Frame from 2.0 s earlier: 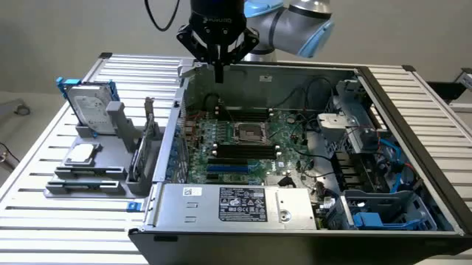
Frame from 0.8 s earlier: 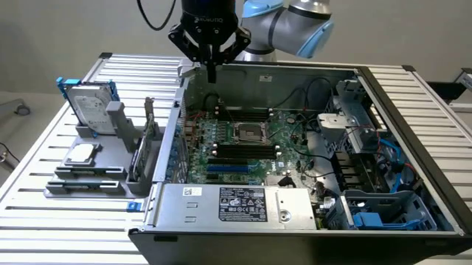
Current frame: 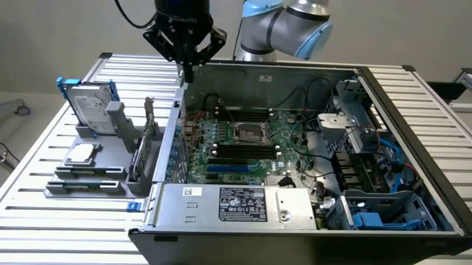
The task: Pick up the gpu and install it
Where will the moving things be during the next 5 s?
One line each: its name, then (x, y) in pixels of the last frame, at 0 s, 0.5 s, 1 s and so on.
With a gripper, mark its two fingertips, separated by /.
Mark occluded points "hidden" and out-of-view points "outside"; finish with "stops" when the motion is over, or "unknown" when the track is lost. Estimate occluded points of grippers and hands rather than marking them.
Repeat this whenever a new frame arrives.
gripper: (189, 79)/(188, 79) (176, 81)/(175, 81) (163, 83)/(163, 83) (151, 86)/(151, 86) (140, 88)/(140, 88) (137, 91)/(137, 91) (134, 94)/(134, 94) (134, 94)/(133, 94) (133, 95)/(133, 95) (134, 95)/(133, 95) (139, 95)/(127, 94)

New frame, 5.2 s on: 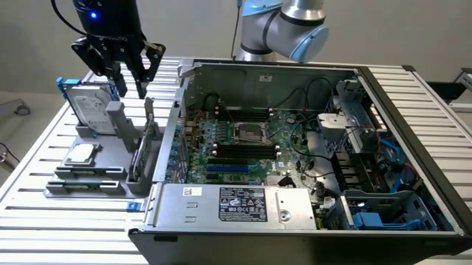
gripper: (140, 96)/(126, 94) (142, 99)/(124, 98) (142, 103)/(124, 102) (143, 107)/(125, 106) (140, 110)/(122, 110) (137, 114)/(119, 114) (137, 118)/(120, 118) (138, 122)/(121, 122) (139, 126)/(122, 126) (141, 130)/(124, 130) (143, 133)/(126, 134)

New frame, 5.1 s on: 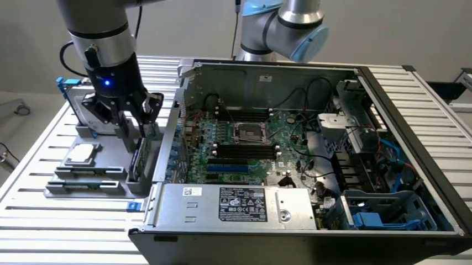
gripper: (144, 134)/(127, 134) (145, 138)/(128, 138) (146, 143)/(129, 143) (147, 146)/(131, 146) (148, 147)/(132, 147) (148, 146)/(132, 146) (148, 146)/(133, 147) (146, 147)/(136, 147) (145, 147)/(137, 147) (145, 146)/(137, 146) (143, 141)/(135, 141)

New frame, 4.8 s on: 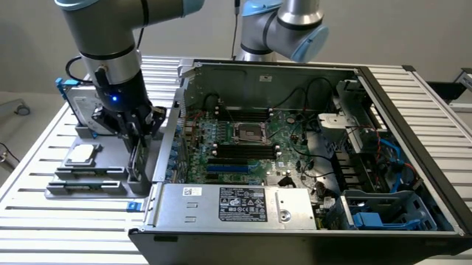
graphics card: (141, 147) (138, 141) (136, 136) (133, 130) (130, 124) (128, 117) (130, 108) (137, 98) (146, 88) (160, 89) (173, 90)
gripper: (144, 143)/(135, 143) (142, 137)/(133, 137) (140, 131)/(131, 131) (137, 123)/(128, 123) (134, 115)/(125, 114) (132, 105)/(123, 105) (134, 96)/(124, 95) (141, 85)/(131, 85) (152, 75)/(141, 75) (166, 74)/(155, 74) (180, 74)/(169, 74)

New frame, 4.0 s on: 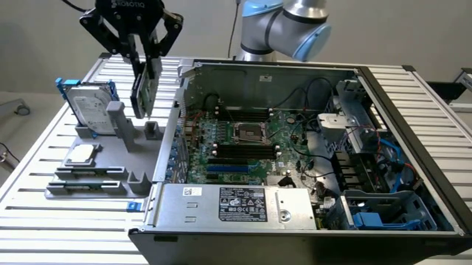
graphics card: (146, 88) (160, 89) (173, 90) (187, 90) (201, 92) (216, 95) (230, 99) (243, 101) (252, 103) stops
gripper: (152, 75)/(141, 75) (166, 74)/(155, 74) (180, 74)/(169, 74) (194, 77)/(183, 77) (208, 82)/(198, 81) (221, 85)/(211, 85) (234, 88)/(224, 88) (246, 91)/(237, 91) (256, 93)/(247, 93) stops

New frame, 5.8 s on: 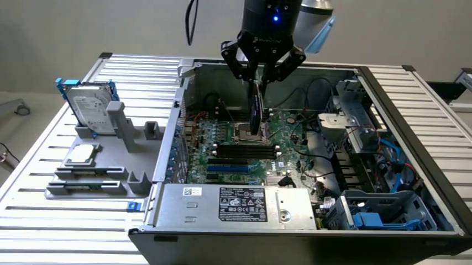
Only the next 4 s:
gripper: (258, 95)/(249, 95) (258, 95)/(249, 94) (260, 95)/(251, 95) (262, 95)/(253, 96) (261, 96)/(253, 98) (260, 98)/(252, 100) (260, 100)/(252, 102) (259, 101)/(251, 104) (258, 103)/(251, 106)

